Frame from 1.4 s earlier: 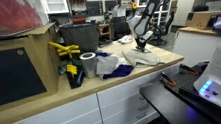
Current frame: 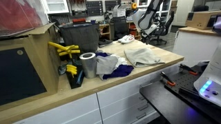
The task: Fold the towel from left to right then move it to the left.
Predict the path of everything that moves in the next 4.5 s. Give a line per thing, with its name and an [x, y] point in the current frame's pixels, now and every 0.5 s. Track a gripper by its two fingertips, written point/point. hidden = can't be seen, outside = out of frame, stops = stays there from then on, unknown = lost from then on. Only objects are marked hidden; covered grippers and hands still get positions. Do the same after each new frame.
gripper: [150, 42]/[147, 44] [149, 40]/[143, 45] [147, 40]/[139, 44] [149, 37]/[141, 41] [149, 33]/[141, 37] [149, 29]/[140, 33] [149, 26]/[141, 29] [150, 23]/[141, 25] stops

